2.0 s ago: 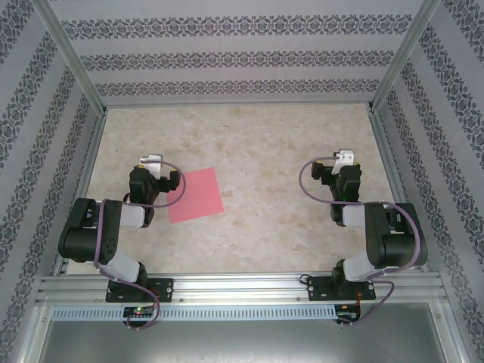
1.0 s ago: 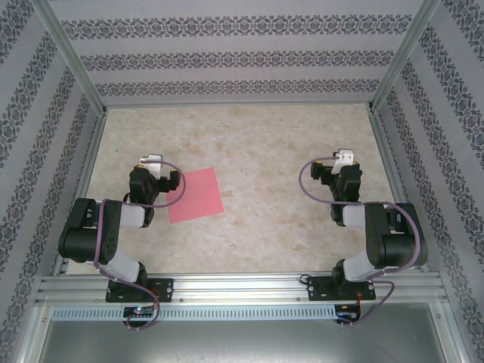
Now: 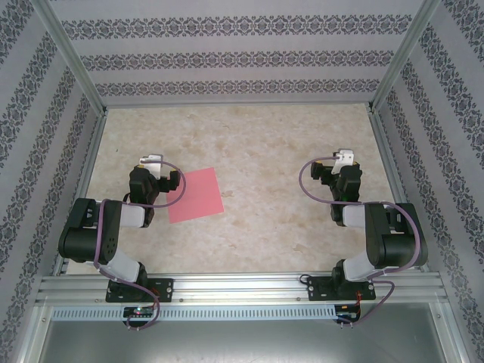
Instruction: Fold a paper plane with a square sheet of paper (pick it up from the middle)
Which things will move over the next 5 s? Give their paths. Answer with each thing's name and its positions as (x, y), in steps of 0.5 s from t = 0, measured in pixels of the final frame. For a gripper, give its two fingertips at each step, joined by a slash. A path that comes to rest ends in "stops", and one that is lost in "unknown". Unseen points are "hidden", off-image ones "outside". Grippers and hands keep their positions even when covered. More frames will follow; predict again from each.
pink square paper sheet: (194, 195) (194, 195) (194, 195) (194, 195) (194, 195) (194, 195) (202, 195) (244, 197) (248, 197) (252, 197) (253, 197)
robot's left gripper: (149, 166)/(174, 169) (147, 165)/(173, 167) (134, 150)/(161, 145) (145, 172)/(168, 162) (162, 178)/(182, 168) (150, 178)/(171, 165) (144, 179)/(165, 164) (176, 187)/(196, 176) (194, 188)/(215, 181) (185, 184)/(207, 179) (193, 189)/(214, 182)
robot's right gripper: (318, 159)/(344, 161) (319, 159)/(345, 161) (328, 138)/(350, 149) (280, 177)/(300, 186) (249, 192)/(271, 196) (190, 190)/(208, 192) (192, 189)/(208, 193) (240, 192)/(255, 198) (247, 188)/(266, 193) (244, 189)/(270, 186) (248, 196)/(273, 192)

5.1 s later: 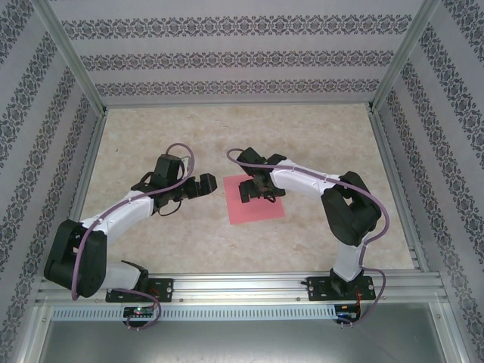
pink square paper sheet: (253, 197) (253, 197) (253, 198) (253, 198) (252, 198) (252, 198) (249, 197) (240, 188) (235, 192) (237, 198) (240, 197)
robot's left gripper: (194, 191)/(214, 184) (194, 195)/(214, 188) (195, 197)/(215, 190) (195, 198)/(215, 191) (195, 198)/(216, 192) (196, 199)/(216, 192) (196, 198)/(216, 191) (196, 197)/(216, 191) (196, 196)/(216, 189) (197, 194)/(217, 188) (203, 195)/(223, 190)
robot's right gripper: (248, 197)/(273, 193) (246, 197)/(270, 194) (243, 200)/(266, 196) (241, 196)/(265, 193) (240, 200)/(264, 197) (240, 200)/(263, 197) (244, 194)/(257, 193) (238, 185)/(247, 186) (237, 189)/(244, 193) (240, 198)/(249, 204) (247, 199)/(260, 205)

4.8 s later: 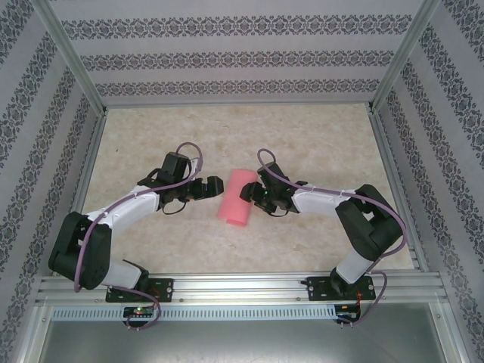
robot's left gripper: (202, 194)/(222, 189) (206, 193)/(226, 188) (207, 194)/(227, 189) (208, 193)/(228, 188) (208, 193)/(228, 189) (208, 193)/(228, 189) (210, 195)/(228, 191) (212, 196)/(227, 192) (221, 197)/(230, 194) stops
robot's right gripper: (243, 196)/(255, 204) (250, 199)/(263, 205) (252, 202)/(267, 207) stops

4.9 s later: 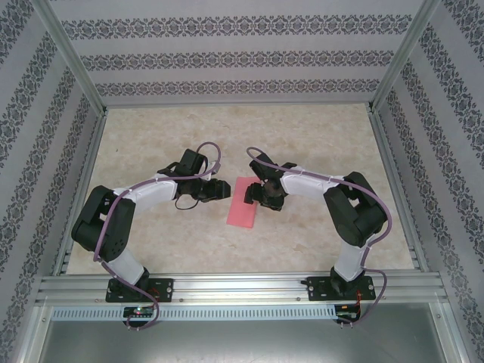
robot's left gripper: (221, 197)/(230, 195) (221, 198)/(230, 195) (221, 198)/(230, 195) (222, 199)/(230, 197) (223, 197)/(230, 196) (239, 199)/(240, 199) (238, 202)/(239, 202) stops
robot's right gripper: (250, 203)/(268, 208) (251, 203)/(268, 208) (250, 202)/(268, 208) (251, 203)/(268, 208) (251, 203)/(268, 208) (251, 203)/(268, 208) (251, 203)/(268, 208) (250, 202)/(268, 207) (256, 187)/(262, 189) (248, 198)/(249, 199) (250, 205)/(252, 206)

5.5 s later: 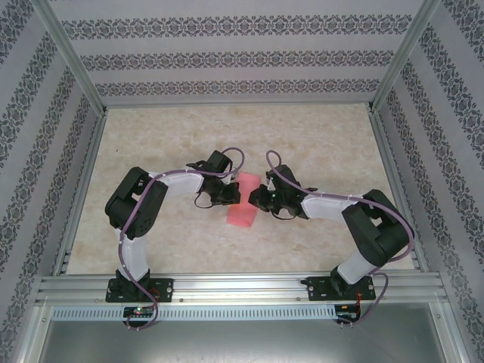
robot's right gripper: (248, 201)/(250, 202) (250, 210)/(252, 211) (246, 215)/(247, 216) (246, 214)/(249, 215) (246, 222)/(248, 223) (246, 225)/(248, 226) (255, 198)/(257, 199) (253, 200)/(254, 201) (252, 194)/(254, 196) (253, 195)/(255, 197) (253, 185)/(255, 187)

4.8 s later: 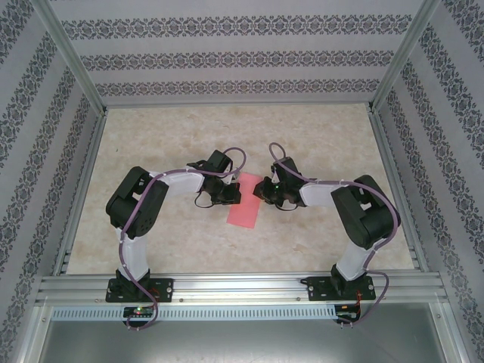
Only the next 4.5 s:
robot's right gripper: (253, 194)/(256, 195) (255, 190)/(257, 192) (255, 181)/(257, 183) (257, 184)/(259, 186) (259, 182)/(261, 184) (259, 172)/(260, 174) (260, 181)/(262, 182) (258, 176)/(260, 178) (258, 176)/(260, 178) (250, 199)/(252, 201)

